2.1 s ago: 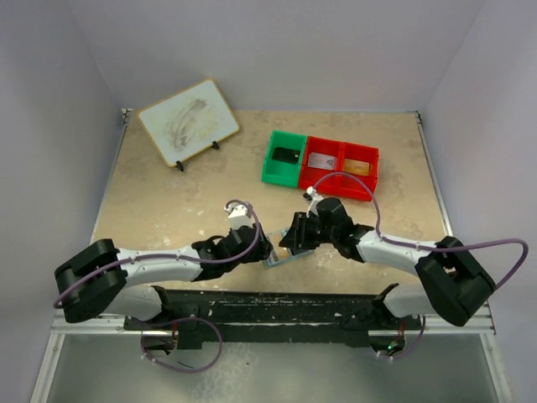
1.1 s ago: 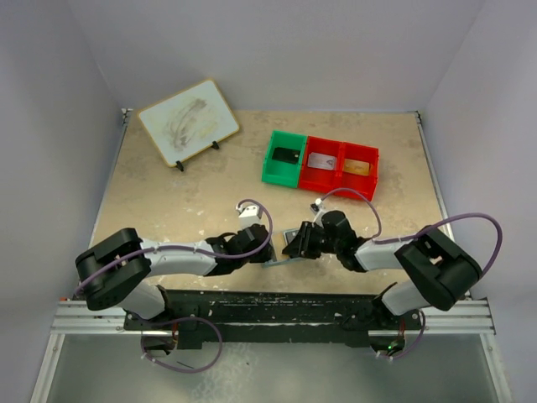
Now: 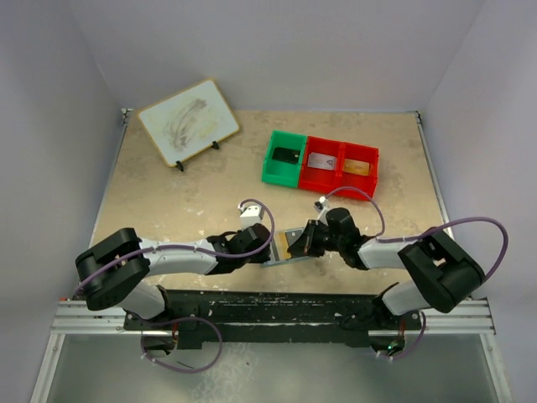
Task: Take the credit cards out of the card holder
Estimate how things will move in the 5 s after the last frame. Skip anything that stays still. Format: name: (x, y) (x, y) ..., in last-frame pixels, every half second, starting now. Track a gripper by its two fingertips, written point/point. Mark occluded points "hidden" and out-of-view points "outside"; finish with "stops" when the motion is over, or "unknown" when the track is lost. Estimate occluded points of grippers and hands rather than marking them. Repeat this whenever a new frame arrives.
gold card with stripe: (282, 246) (283, 246) (283, 246) (283, 246) (283, 246) (283, 246) (283, 245) (283, 244) (284, 243) (289, 235) (306, 211)
robot's left gripper: (266, 250)/(269, 250) (264, 249)/(268, 249) (275, 243)/(280, 243) (273, 248)/(275, 248) (270, 247)/(272, 247) (270, 247)/(272, 247) stops
robot's right gripper: (288, 249)/(288, 249) (289, 249)/(289, 249) (289, 249)/(289, 249) (288, 249)/(289, 250) (282, 244)/(285, 245) (280, 247)/(282, 248) (281, 246)/(281, 246) (284, 245)/(284, 245) (282, 247)/(283, 247) (288, 243)/(288, 243) (301, 222)/(301, 222)

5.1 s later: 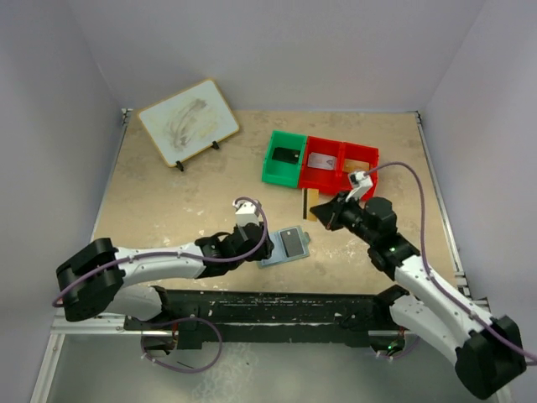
gold card with stripe: (310, 204) (347, 171) (356, 167) hidden (333, 157) hidden hidden (338, 163) (338, 163) hidden hidden
green and red bins: (320, 165) (320, 165) (320, 165) (316, 164) (307, 164) stops
robot's left gripper: (263, 244)/(272, 244) (252, 241)/(266, 241) (244, 240)/(258, 240) (239, 240)/(254, 240) (236, 240)/(251, 240) (235, 240)/(250, 240) (231, 237)/(247, 237) (228, 233)/(244, 234) stops
robot's right gripper: (312, 207)/(312, 207) (353, 165)/(353, 165) (355, 177)/(355, 177) (346, 172)/(346, 172) (337, 167)/(337, 167) (336, 160)/(336, 160) (340, 161)/(340, 161) (340, 149)/(340, 149) (343, 156)/(343, 156) (342, 160)/(343, 158) (339, 169)/(342, 162)

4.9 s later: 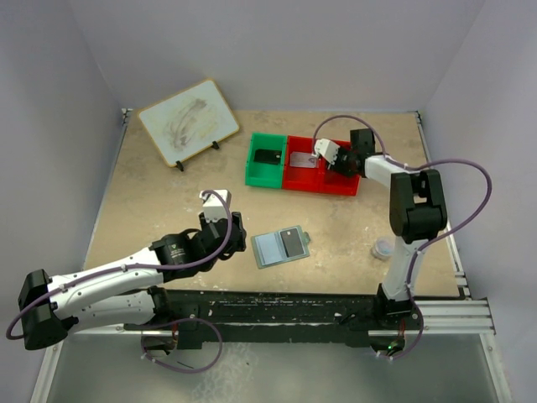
black credit card: (292, 243) (292, 243) (292, 243) (291, 241) (289, 238) hidden (267, 237) stops
robot's left gripper: (227, 232)/(244, 232) (237, 230)/(255, 231) (253, 222)/(269, 224) (263, 227)/(278, 231) (261, 239)/(272, 241) (278, 262)/(289, 264) (264, 257)/(277, 260) (245, 239)/(259, 240) (255, 236)/(265, 237) stops
robot's right gripper: (340, 169)/(342, 162) (339, 142)/(349, 137) (311, 229)/(318, 229) (299, 258)/(306, 260) (285, 239)/(292, 242) (277, 223)/(284, 223) (287, 213)/(297, 213) (280, 224)/(288, 225) (274, 230)/(279, 232) (271, 236)/(276, 237) (270, 236)/(273, 237)

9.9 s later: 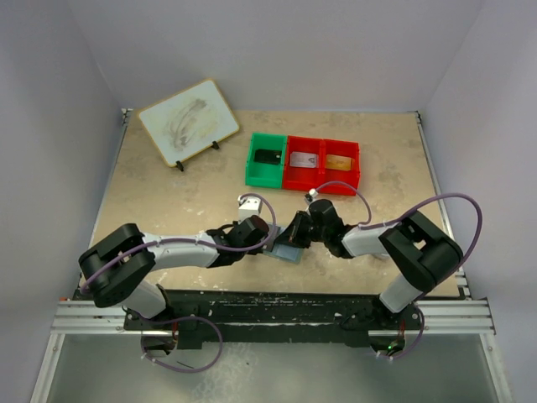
black credit card: (268, 238) (268, 238) (266, 236) (266, 235) (272, 236) (276, 237) (276, 237) (276, 237) (277, 237) (279, 236) (288, 235)
robot's left gripper: (257, 243)/(259, 243) (258, 243)/(259, 243) (258, 244)/(259, 244) (258, 244)/(259, 244) (260, 245)/(261, 245) (259, 246)/(261, 246) (268, 235)/(273, 235) (266, 239)/(270, 240) (267, 240)/(269, 240) (258, 240)/(264, 240) (245, 229)/(253, 229)
robot's right gripper: (275, 240)/(275, 240) (273, 240)/(275, 241) (271, 238)/(274, 239) (273, 237)/(273, 237) (281, 237)/(281, 237) (284, 238)/(284, 238) (283, 238)/(283, 238) (283, 238)/(283, 238) (279, 236)/(281, 237) (284, 232)/(284, 232) (291, 235)/(291, 235)

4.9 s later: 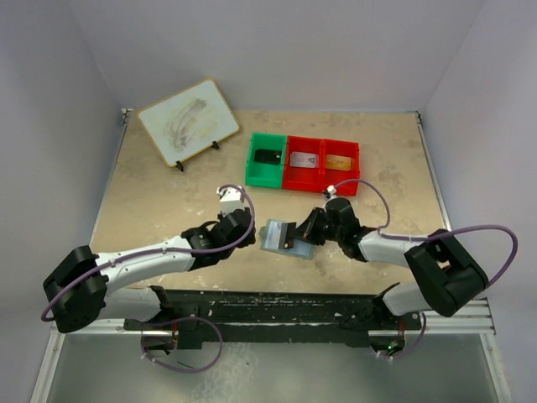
blue-green card holder: (287, 239) (292, 239) (297, 240) stops
black credit card: (287, 235) (293, 237) (302, 237) (310, 231) (300, 202) (290, 174) (263, 152) hidden hidden hidden hidden
robot's left gripper: (246, 229)/(254, 228) (245, 230)/(253, 230) (245, 232)/(252, 232) (242, 233)/(250, 232) (227, 232)/(244, 232) (197, 227)/(217, 221) (187, 231)/(207, 221) (183, 230)/(204, 220) stops
robot's right gripper: (291, 234)/(291, 234) (297, 235)/(297, 235) (303, 236)/(303, 236) (315, 231)/(315, 231) (317, 212)/(317, 212) (311, 179)/(311, 179) (268, 151)/(268, 151) (267, 155)/(267, 155) stops

